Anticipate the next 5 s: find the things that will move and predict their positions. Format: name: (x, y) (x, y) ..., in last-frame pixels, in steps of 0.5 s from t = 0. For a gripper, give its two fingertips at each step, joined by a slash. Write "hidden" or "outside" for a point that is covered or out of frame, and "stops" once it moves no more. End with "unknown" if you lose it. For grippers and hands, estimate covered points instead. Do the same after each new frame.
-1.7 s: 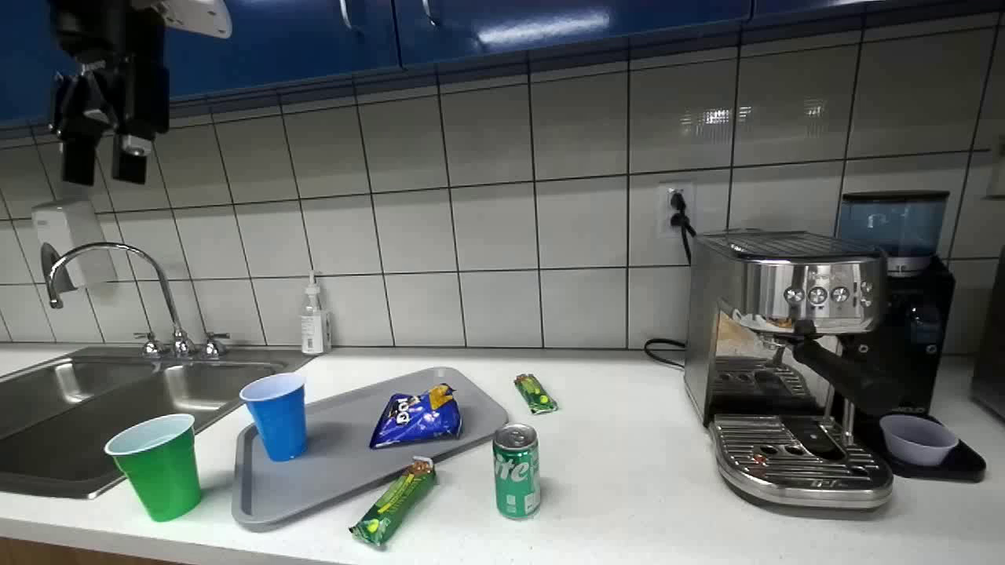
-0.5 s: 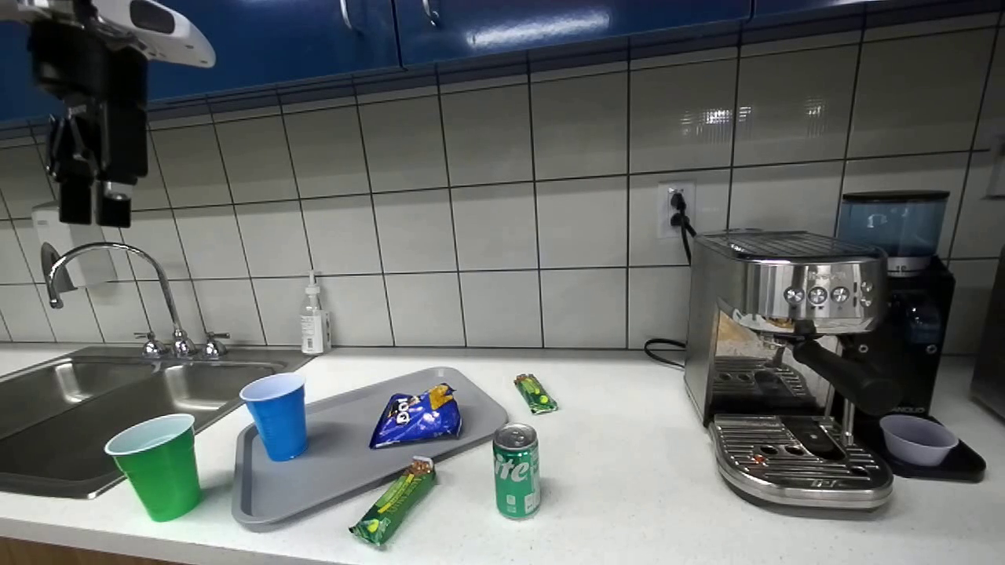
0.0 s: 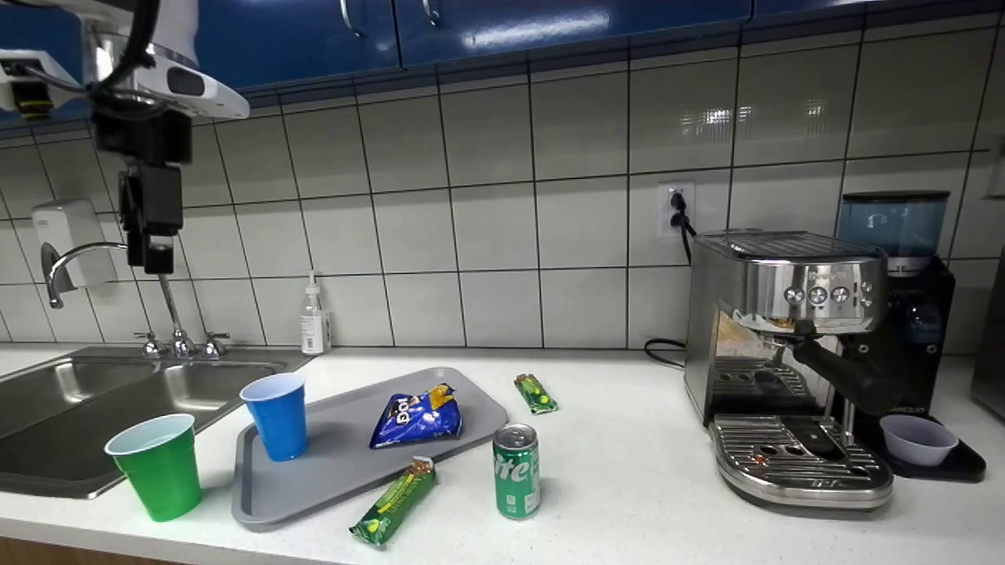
gripper: (165, 273)/(142, 266) (227, 315)/(213, 304) (276, 337)/(259, 325) (294, 343)/(274, 332) (295, 342)/(276, 330) (290, 365)/(273, 356) (289, 385)/(275, 375) (292, 403)/(280, 392) (289, 413)/(278, 403) (287, 416)/(283, 413) (286, 407)/(285, 406)

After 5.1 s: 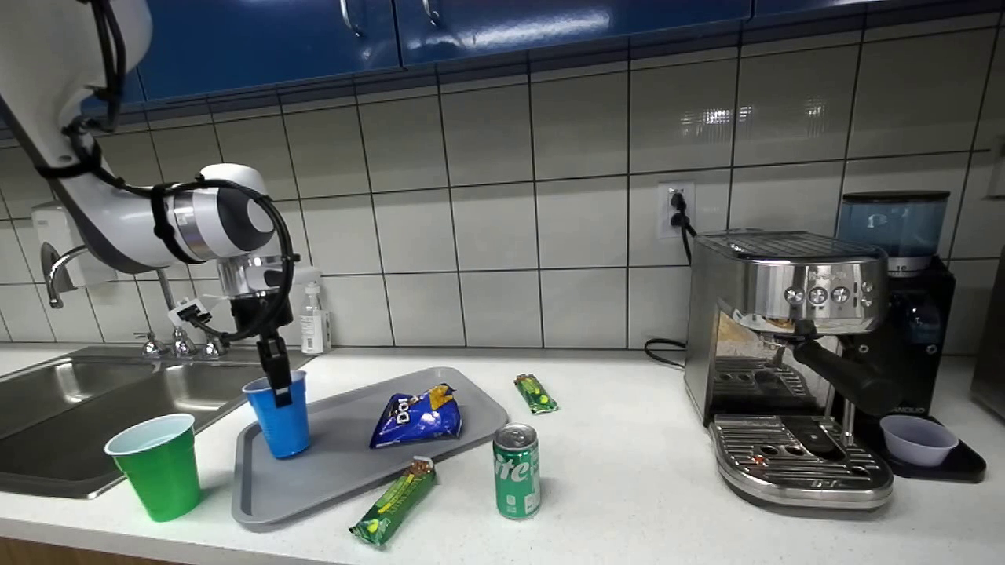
blue plastic cup: (279, 414) (281, 398) (281, 370) (273, 368) (266, 365) (263, 371) stops
gripper: (285, 407)/(285, 406) (285, 390)/(285, 389) (285, 363)/(284, 362) (276, 352)/(275, 352) (269, 357)/(268, 356) (267, 366)/(266, 365) (267, 371)/(266, 369) (275, 366)/(263, 358) (288, 351)/(269, 340) (307, 355)/(289, 344) (337, 363)/(324, 351)

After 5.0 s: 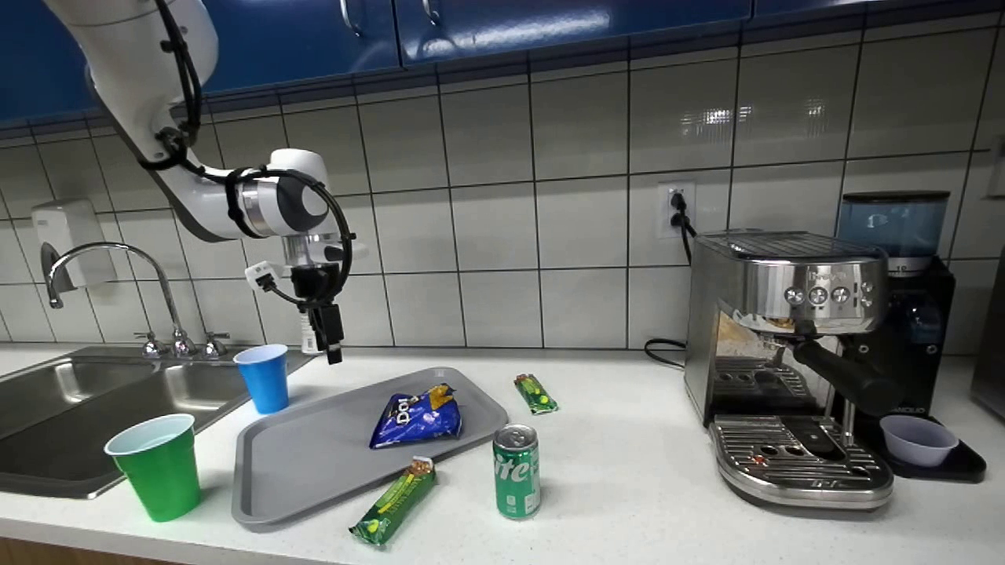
gripper: (337, 363)/(324, 351) (357, 370)/(348, 359) (372, 380)/(369, 368) (378, 388)/(376, 377) (378, 389)/(376, 377) (387, 392)/(387, 380) (406, 401)/(407, 387) (412, 409)/(414, 393) (414, 410)/(415, 401) (415, 407)/(415, 406) (420, 401)/(420, 401)

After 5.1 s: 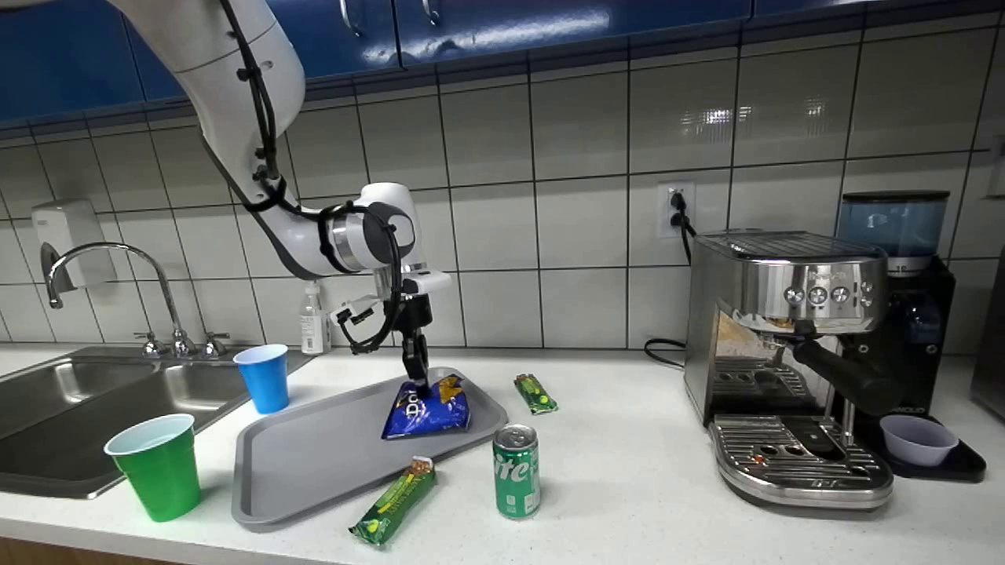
blue Doritos chip bag: (427, 408) (453, 396) (475, 396) (495, 398) (525, 408) (550, 420) (555, 436) stops
gripper: (425, 397)/(425, 397) (450, 385)/(450, 385) (471, 384)/(471, 384) (491, 388)/(491, 388) (520, 399)/(520, 398) (546, 409)/(546, 409) (541, 417)/(543, 412) (531, 407)/(534, 393) (517, 396)/(522, 382) (516, 397)/(522, 382) (505, 400)/(517, 384)

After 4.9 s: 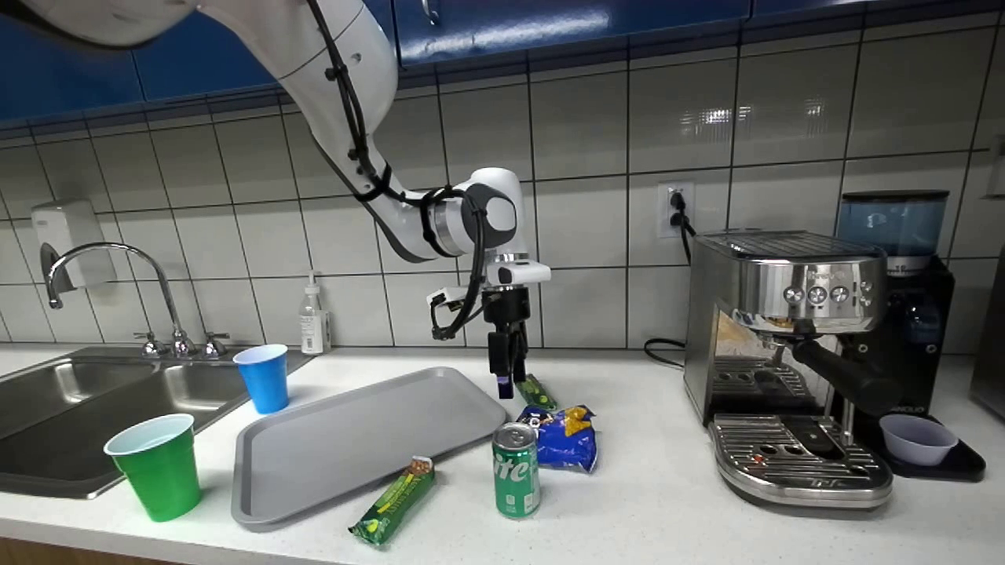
gripper: (510, 399)/(519, 384) (501, 400)/(517, 384) (508, 399)/(527, 384) (515, 398)/(539, 386) (517, 399)/(545, 388) (519, 397)/(550, 386) (517, 399)/(550, 389) (520, 399)/(549, 390) (531, 401)/(544, 396) (536, 399)/(549, 394) (541, 386)/(553, 380)

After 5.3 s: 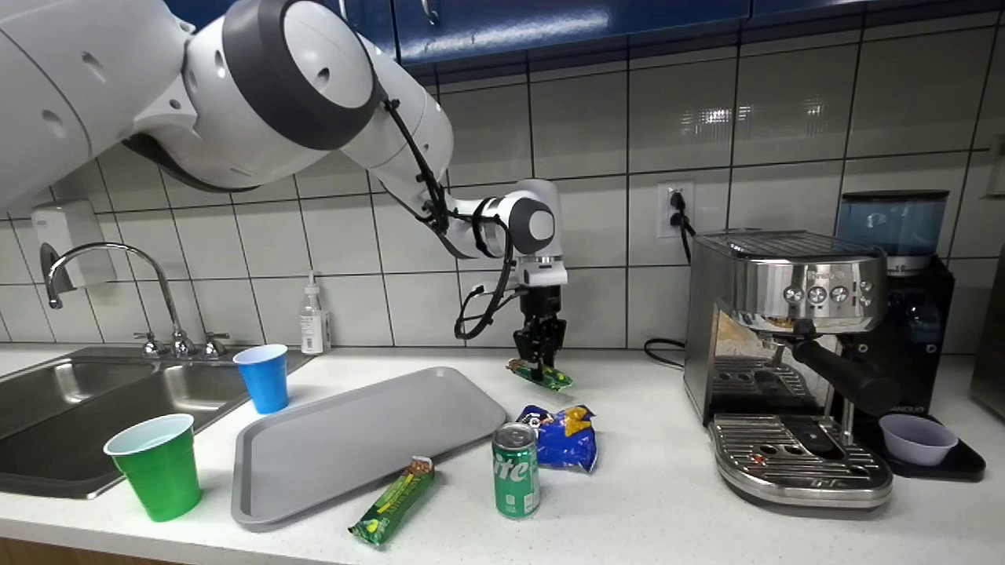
green granola bar: (539, 375) (519, 372) (493, 372) (465, 373) (445, 376) (436, 382) (433, 388) (435, 394) stops
gripper: (539, 382)/(548, 376) (526, 380)/(532, 374) (497, 378)/(503, 373) (470, 381)/(476, 375) (443, 380)/(450, 374) (430, 383)/(438, 377) (432, 395)/(441, 389) (436, 396)/(448, 387) (462, 383)/(479, 368) (477, 379)/(490, 364) (483, 381)/(494, 365)

